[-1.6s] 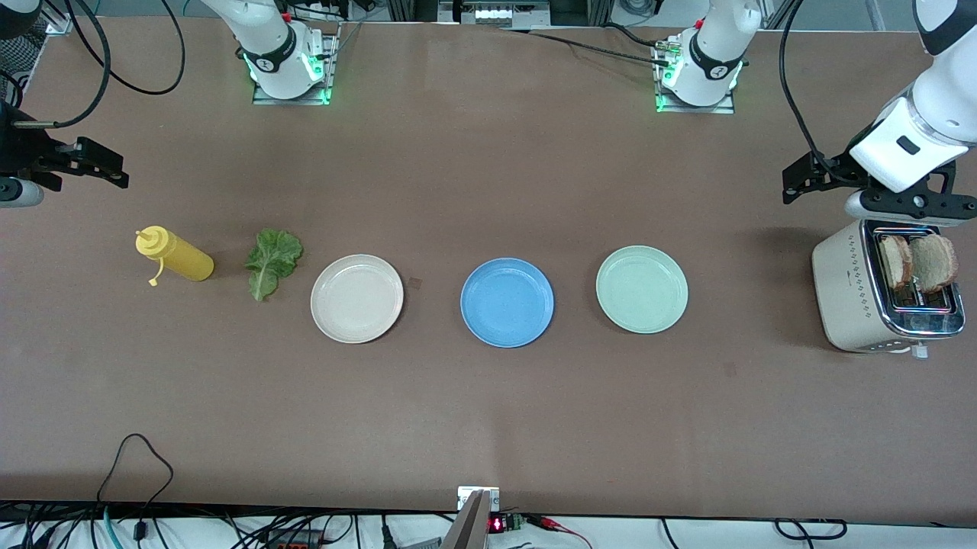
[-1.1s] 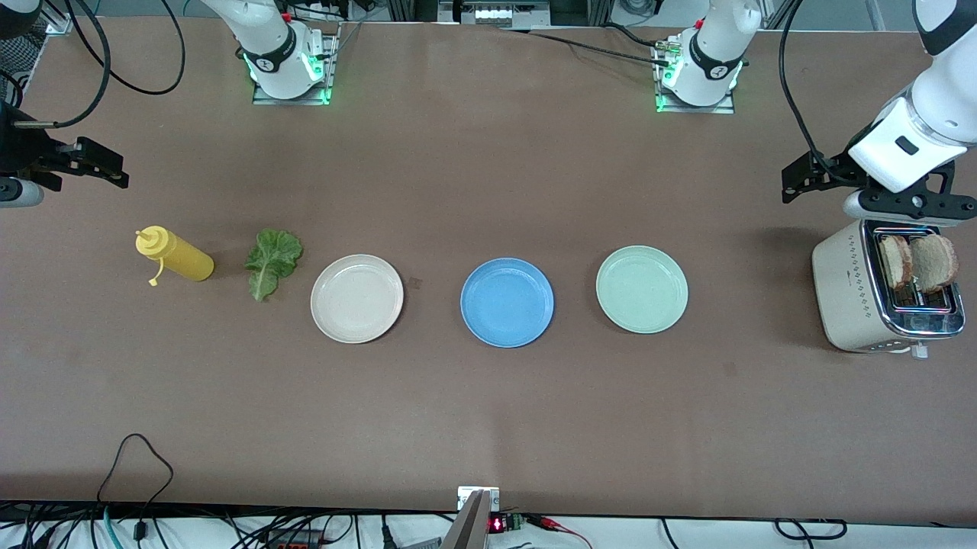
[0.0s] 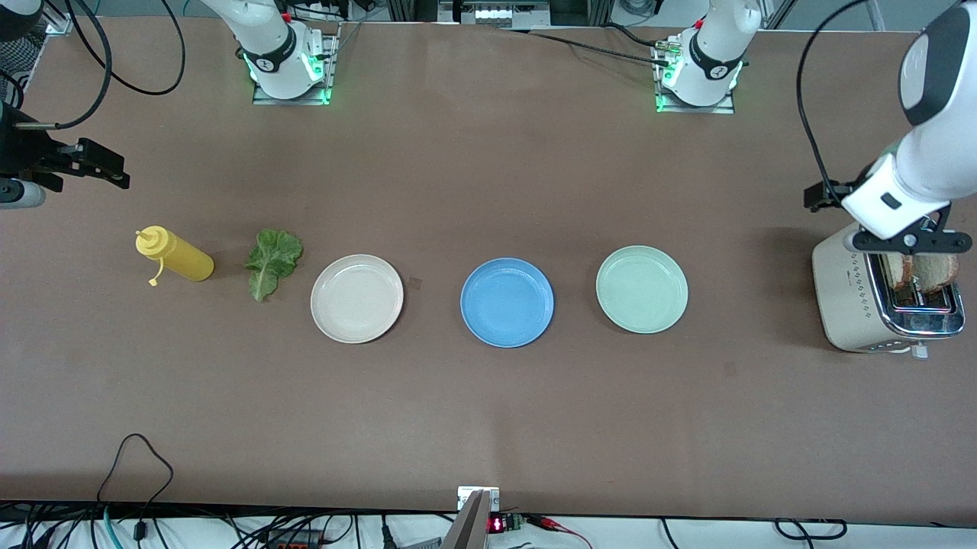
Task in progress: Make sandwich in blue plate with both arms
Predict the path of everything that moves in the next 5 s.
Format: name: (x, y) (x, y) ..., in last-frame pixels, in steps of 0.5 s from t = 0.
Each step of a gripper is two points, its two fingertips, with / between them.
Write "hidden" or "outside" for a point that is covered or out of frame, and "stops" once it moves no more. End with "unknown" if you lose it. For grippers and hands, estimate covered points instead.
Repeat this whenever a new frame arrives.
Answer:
bread slice: (895, 265) (895, 265) (895, 265) (895, 265) (895, 265) (889, 255) (880, 239) (740, 236) (624, 237) (560, 269) (504, 297)
green lettuce leaf: (273, 261) (273, 261) (273, 261) (273, 261) (273, 261) (273, 261) (273, 261) (273, 260) (271, 256) (283, 256) (302, 256)
robot's left gripper: (813, 205)/(876, 206) (875, 238)/(939, 242) (892, 253)/(953, 259) (889, 253)/(928, 256) (890, 256)/(916, 258) (894, 246)/(899, 246) (902, 219)/(907, 220) (753, 217)/(757, 218) (639, 225)/(642, 225) (545, 274)/(547, 274) (520, 289)/(522, 289)
robot's right gripper: (63, 186)/(125, 183) (77, 192)/(137, 188) (117, 202)/(174, 194) (131, 205)/(186, 198) (169, 255)/(220, 250) (218, 274)/(262, 272) (231, 284)/(271, 284) (244, 287)/(270, 287) (255, 289)/(257, 289) (243, 291)/(245, 291) (286, 285)/(288, 285)

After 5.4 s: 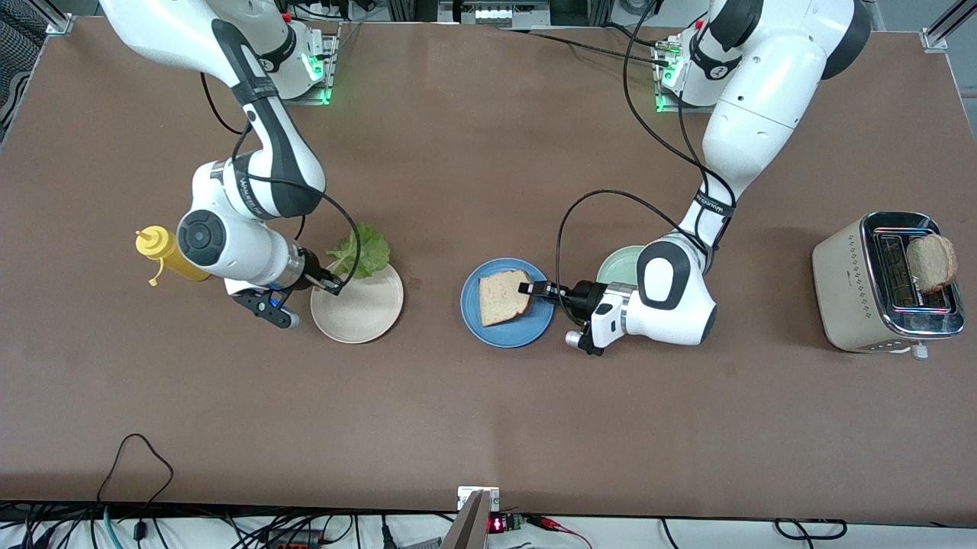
green lettuce leaf: (357, 255) (377, 258) (433, 262) (501, 279) (505, 285) stops
robot's left gripper: (518, 288)/(520, 289) (518, 289)/(528, 295) (585, 267)/(611, 286) (691, 251)/(735, 277) (783, 251)/(844, 274) (794, 253)/(859, 268) (789, 216)/(851, 231) (791, 207)/(852, 221) stops
robot's right gripper: (332, 282)/(334, 283) (345, 284)/(348, 286) (402, 283)/(404, 285) (468, 292)/(470, 296) (474, 290)/(484, 308) (448, 292)/(468, 324) (352, 275)/(385, 302) (215, 230)/(260, 243) (103, 205)/(148, 196) (33, 216)/(75, 187) (71, 246)/(97, 206)

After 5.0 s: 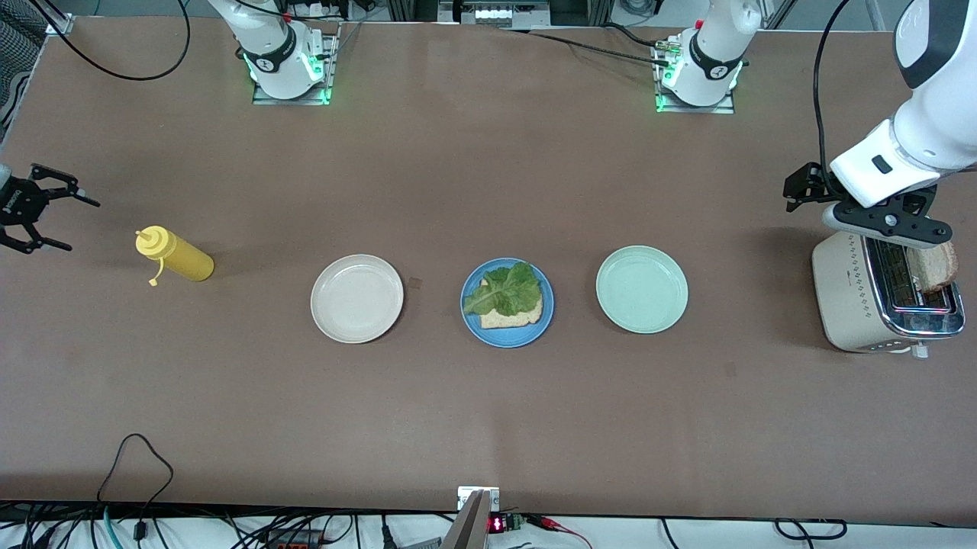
yellow mustard bottle: (176, 255) (176, 255) (176, 255) (176, 255) (176, 255) (177, 258) (189, 276) (246, 278) (349, 272) (406, 259) (429, 267)
robot's right gripper: (73, 247)/(98, 207) (114, 255)/(130, 214) (149, 260)/(161, 223) (162, 272)/(173, 235) (187, 276)/(195, 239) (200, 276)/(205, 252) (202, 300)/(205, 276) (255, 305)/(255, 279) (337, 292)/(341, 265) (394, 277)/(399, 253) (416, 285)/(418, 264)

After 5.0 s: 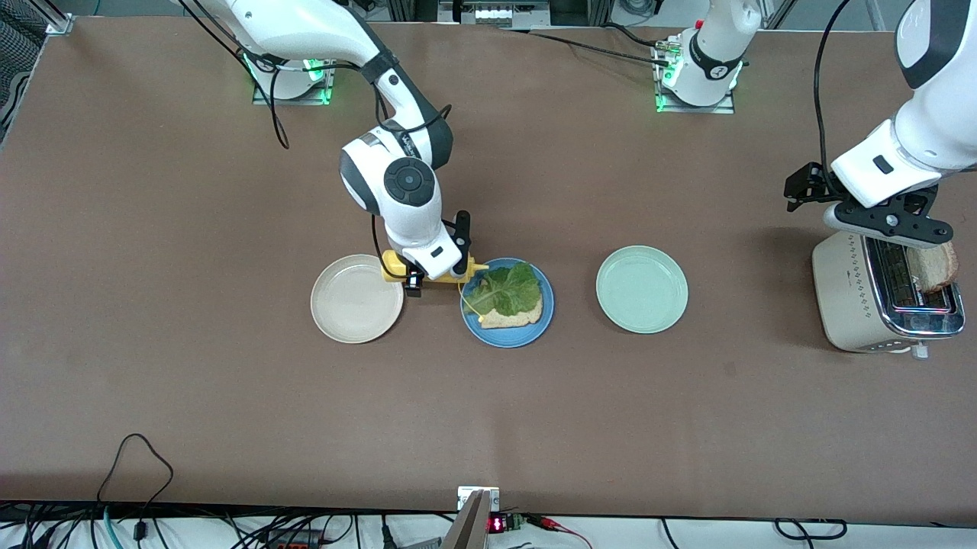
bread slice: (930, 264) (930, 264) (930, 264) (930, 264) (930, 264) (930, 264) (929, 265) (925, 269) (885, 258) (779, 242) (649, 244)
yellow mustard bottle: (430, 267) (397, 275) (285, 266) (174, 250) (145, 248) (157, 255) (171, 268) (160, 275) stops
robot's left gripper: (791, 207)/(851, 221) (791, 207)/(852, 221) (798, 206)/(859, 219) (868, 219)/(930, 221) (894, 240)/(954, 244) (916, 254)/(973, 263) (924, 259)/(948, 264) (931, 261)/(938, 263) (912, 248)/(920, 251) (802, 227)/(807, 229) (656, 239)/(660, 240)
robot's right gripper: (416, 285)/(418, 264) (381, 294)/(387, 271) (255, 286)/(264, 259) (170, 274)/(175, 248) (162, 273)/(168, 250) (181, 274)/(186, 253) (202, 281)/(206, 261) (162, 297)/(173, 265) (102, 299)/(118, 260) (4, 284)/(29, 237) outside/(1, 199)

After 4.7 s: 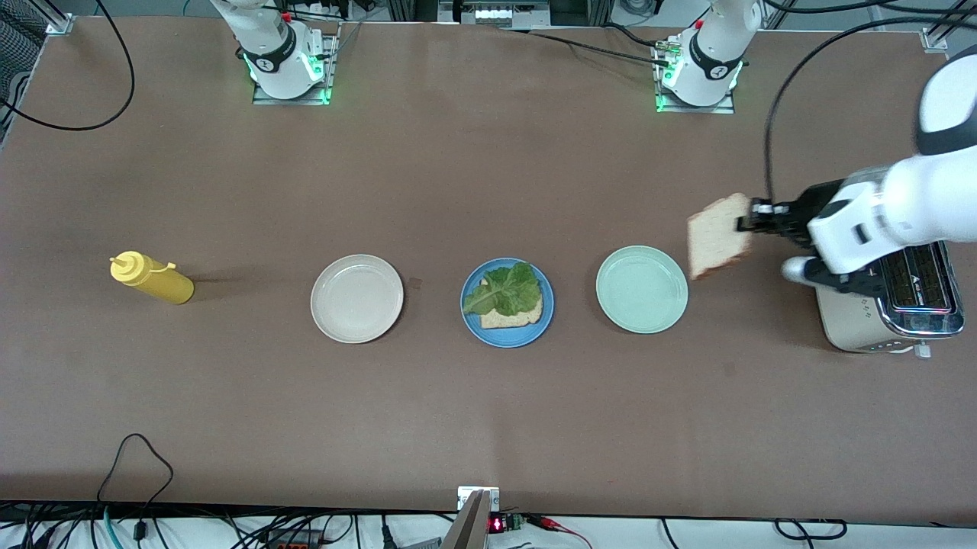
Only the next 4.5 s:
bread slice: (719, 235) (600, 252) (540, 275) (504, 288) (504, 293) stops
robot's left gripper: (739, 225)/(744, 226) (609, 249)/(613, 250) (540, 280)/(543, 281) (520, 282)/(521, 283) (522, 287)/(528, 293) (543, 286)/(560, 303) (618, 262)/(644, 289) (699, 236)/(746, 257) (776, 221)/(838, 235) (782, 204)/(843, 211)
robot's right gripper: outside outside/(45, 172) (83, 191)/(142, 165) (104, 201)/(162, 198) (94, 199)/(151, 201) (89, 196)/(146, 200) (80, 199)/(138, 200) (65, 199)/(123, 199) stops

